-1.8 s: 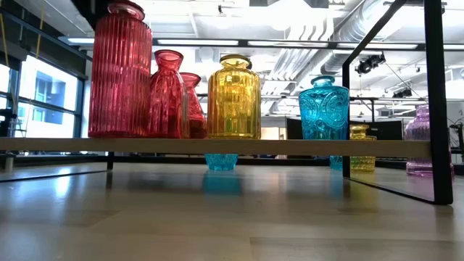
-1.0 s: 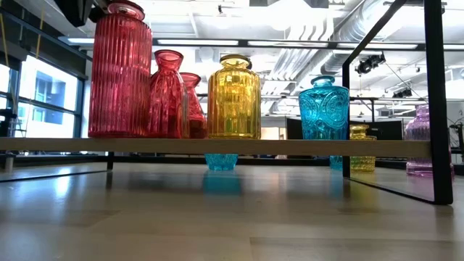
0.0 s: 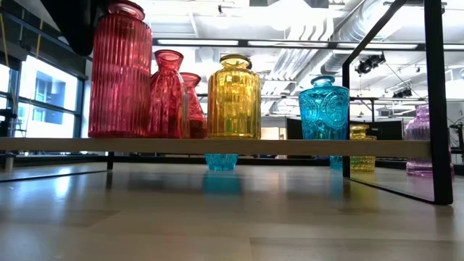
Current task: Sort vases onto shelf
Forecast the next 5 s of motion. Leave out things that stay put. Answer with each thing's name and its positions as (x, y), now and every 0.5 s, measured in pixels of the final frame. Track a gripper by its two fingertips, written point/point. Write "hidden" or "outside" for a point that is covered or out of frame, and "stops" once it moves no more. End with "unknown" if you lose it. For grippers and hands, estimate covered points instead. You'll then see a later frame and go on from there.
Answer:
tall red ribbed vase: (120, 73) (126, 73) (128, 73) (128, 73) (130, 73) (133, 73) (133, 73) (134, 73) (149, 73) stops
red tapered vase: (167, 96) (172, 96) (174, 96) stops
robot's left gripper: (81, 54)/(81, 54) (89, 49)/(89, 49) (86, 48)/(86, 48) (85, 43)/(85, 43) (98, 47)/(98, 47) (113, 27)/(113, 27) (73, 42)/(73, 42) (99, 46)/(99, 46) (120, 37)/(120, 37) (125, 28)/(125, 28) outside

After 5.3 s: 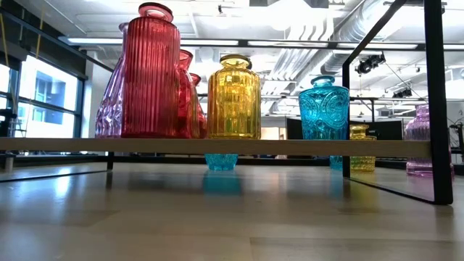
yellow dimpled vase: (360, 149) (360, 149) (360, 149) (360, 149) (360, 149) (359, 149) (356, 149) (358, 148) (364, 148) (349, 120) (321, 73)
robot's right gripper: outside outside (301, 64)/(301, 65) (335, 98)/(341, 101) (351, 119)/(361, 119) (354, 127)/(364, 127) (355, 133)/(365, 132) (358, 133)/(366, 132) (361, 132)/(361, 132) (374, 120)/(374, 120) (370, 71)/(371, 71)

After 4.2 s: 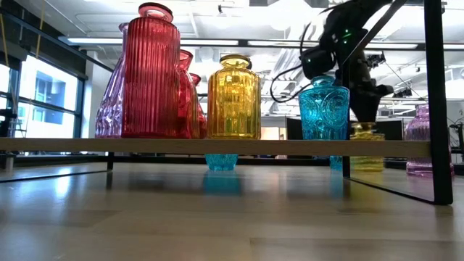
yellow dimpled vase: (366, 148) (338, 101) (310, 54) (281, 7) (267, 4) (254, 1) (233, 0) (242, 40) (251, 54) (245, 63) (230, 71)
robot's left gripper: outside outside outside outside outside outside (82, 3)/(82, 3) (80, 2)/(80, 2) outside outside outside
robot's right gripper: (367, 131)/(368, 131) (371, 104)/(371, 104) (348, 45)/(349, 45) outside outside outside outside (268, 7)/(269, 8) (274, 24)/(275, 24) (266, 34)/(266, 35) (253, 40)/(254, 41)

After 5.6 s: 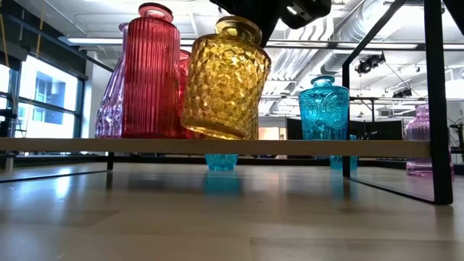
yellow dimpled vase: (226, 80) (232, 85) (219, 84) stops
robot's left gripper: outside outside outside outside outside outside outside outside (192, 16)/(192, 16) (203, 48)/(203, 48) (198, 53)/(198, 53)
robot's right gripper: (250, 51)/(251, 51) (240, 49)/(250, 54) (225, 45)/(236, 51) (226, 46)/(237, 51) (228, 42)/(238, 47) outside outside outside (296, 13)/(296, 13) (303, 74)/(303, 74) (333, 94)/(333, 94)

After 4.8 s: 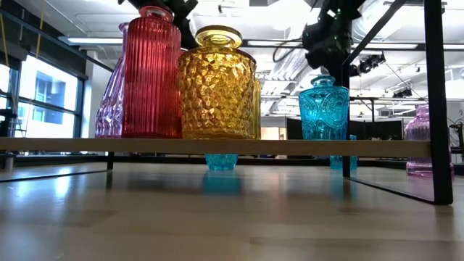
robot's left gripper: (199, 51)/(199, 51) (192, 59)/(192, 59) (155, 74)/(155, 74) (147, 71)/(147, 71) (138, 71)/(138, 71) (125, 78)/(125, 78) (127, 78)/(127, 78) (129, 78)/(129, 78) (129, 74)/(129, 74) (125, 81)/(125, 81) (136, 94)/(136, 94)
robot's right gripper: (332, 92)/(332, 92) (316, 93)/(316, 93) (302, 87)/(302, 87) (301, 87)/(301, 87) (301, 87)/(301, 87) (303, 87)/(303, 87) (305, 86)/(305, 86) (305, 86)/(305, 86) stops

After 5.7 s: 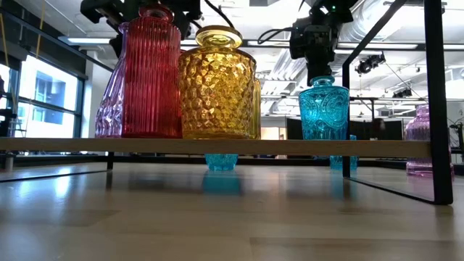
robot's left gripper: (136, 88)/(136, 88) (133, 90)/(133, 90) (134, 45)/(134, 45) outside outside (79, 35)/(79, 35) (105, 61)/(105, 61) (119, 70)/(119, 70) (121, 73)/(121, 73) (117, 75)/(117, 75) (122, 76)/(122, 76)
robot's right gripper: (308, 86)/(308, 86) (308, 86)/(308, 86) (309, 86)/(309, 86) (306, 86)/(306, 86) (303, 75)/(303, 75) (311, 47)/(311, 47) (315, 38)/(315, 38) stops

